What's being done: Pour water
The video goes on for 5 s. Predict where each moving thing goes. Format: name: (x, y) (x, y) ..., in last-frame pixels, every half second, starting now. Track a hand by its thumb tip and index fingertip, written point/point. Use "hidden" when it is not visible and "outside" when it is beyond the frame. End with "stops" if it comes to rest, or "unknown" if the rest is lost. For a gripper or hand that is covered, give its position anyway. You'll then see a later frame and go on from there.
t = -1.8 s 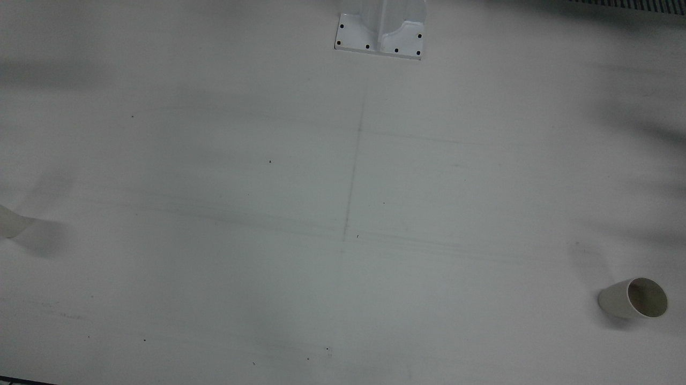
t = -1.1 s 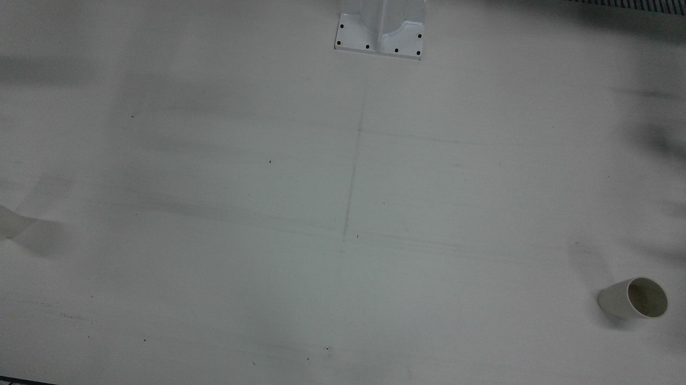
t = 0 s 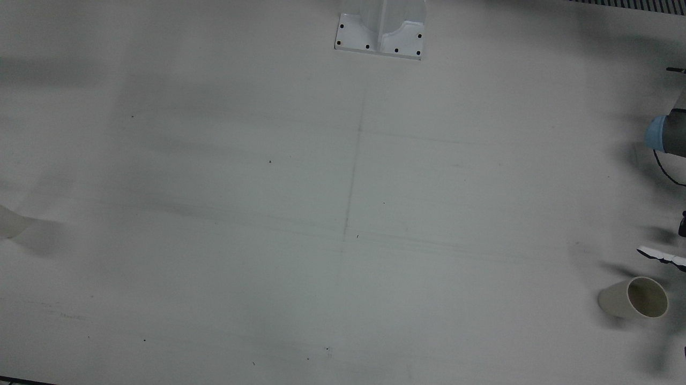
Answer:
beige cup: (633, 298) (633, 298) (633, 298) (633, 298) (633, 298) (633, 298) (631, 298) (630, 298) (626, 294) (618, 280) (616, 272)
right robot hand: (638, 248)/(685, 358) (627, 252)/(673, 362) (617, 256)/(661, 365) (614, 258)/(649, 352) (613, 260)/(637, 332) (612, 263)/(626, 316) (609, 268)/(623, 316) (607, 274)/(620, 315) (603, 275)/(615, 311) (590, 258)/(605, 297) (586, 250)/(603, 292)

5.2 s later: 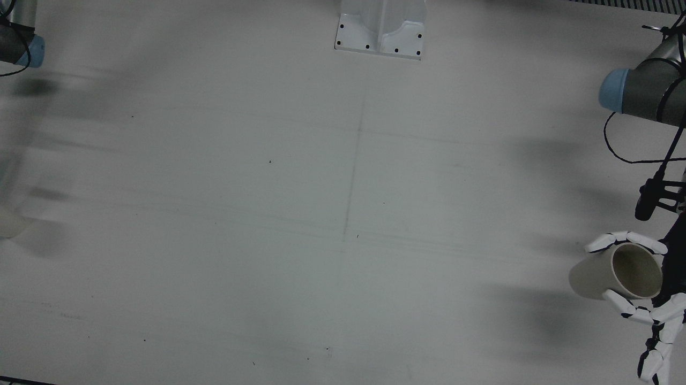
beige cup: (616, 272) (618, 276) (617, 279) (615, 281) (615, 283) (615, 284) (614, 285) (613, 286) (609, 288) stops
left robot hand: outside outside outside (18, 186)/(0, 242) (18, 193)/(0, 241) (18, 206)/(0, 240) outside outside outside outside outside
right robot hand: (586, 249)/(605, 292) (587, 255)/(608, 299) (586, 257)/(605, 301) (584, 259)/(603, 304) (583, 261)/(603, 306) (584, 263)/(603, 308) (584, 264)/(603, 308) (583, 264)/(602, 308) (579, 266)/(598, 311) stops

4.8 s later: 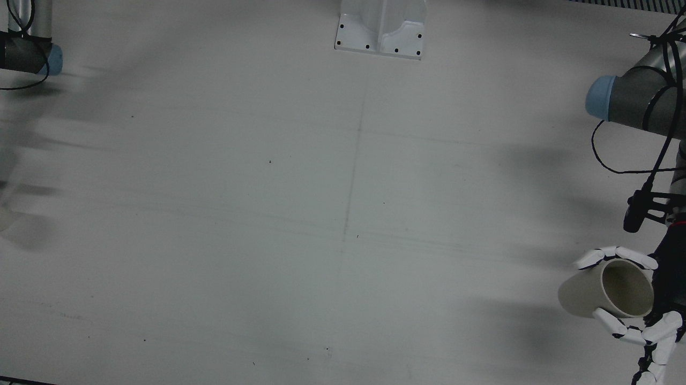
beige cup: (607, 289) (607, 289) (608, 290) (598, 288) (587, 287) (576, 286) (522, 269) (467, 251) (411, 233) (383, 226) (356, 220)
right robot hand: (576, 266)/(595, 311) (577, 267)/(595, 312) (578, 267)/(596, 312) (568, 266)/(584, 310) (558, 264)/(572, 308) (547, 262)/(560, 306) (497, 246)/(505, 286) (446, 230)/(447, 266) (394, 213)/(390, 245) (369, 206)/(362, 238) (343, 199)/(334, 231)

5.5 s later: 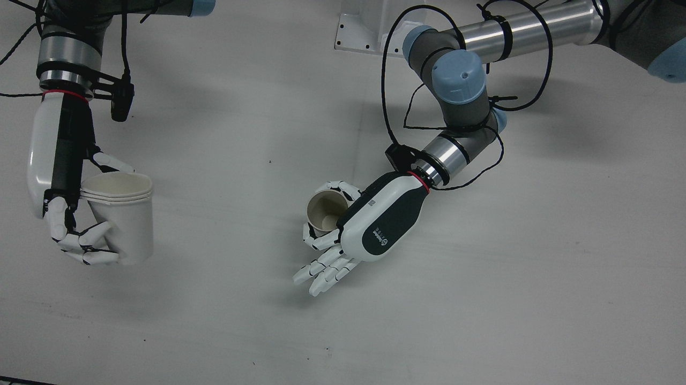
beige cup: (328, 213) (322, 212) (316, 211) (317, 212) (322, 215) (371, 230) (425, 246) (434, 251) (443, 257) (449, 257) (455, 258)
white paper cup: (120, 217) (166, 210) (212, 203) (183, 200) (124, 198) hidden hidden hidden hidden hidden hidden
left robot hand: (135, 171)/(110, 225) (174, 167)/(160, 216) (213, 163)/(210, 207) (190, 160)/(178, 203) (141, 158)/(113, 202) outside outside outside outside outside outside
right robot hand: (318, 191)/(307, 225) (313, 190)/(301, 224) (307, 189)/(295, 223) (307, 189)/(295, 224) (308, 191)/(298, 226) (353, 207)/(347, 244) (401, 225)/(400, 263) (410, 229)/(409, 268) (418, 234)/(418, 274) (423, 235)/(424, 275) (429, 235)/(430, 276)

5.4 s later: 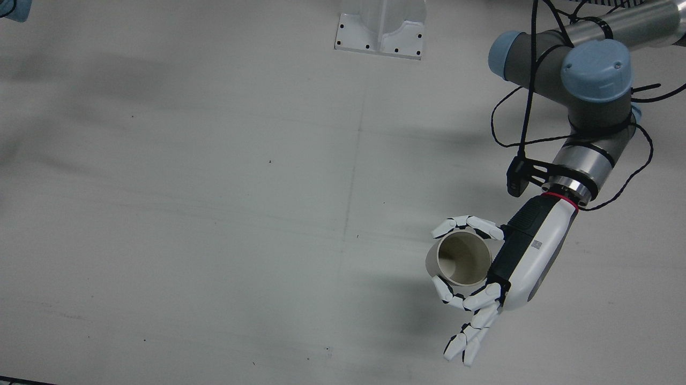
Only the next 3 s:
beige cup: (460, 259) (524, 284) (584, 301) (640, 312) (647, 317) (640, 321) (634, 324)
right robot hand: (433, 235)/(434, 277) (496, 257)/(502, 307) (558, 275)/(567, 323) (619, 290)/(631, 333) (633, 287)/(650, 344) (635, 279)/(657, 355) (636, 271)/(664, 367)

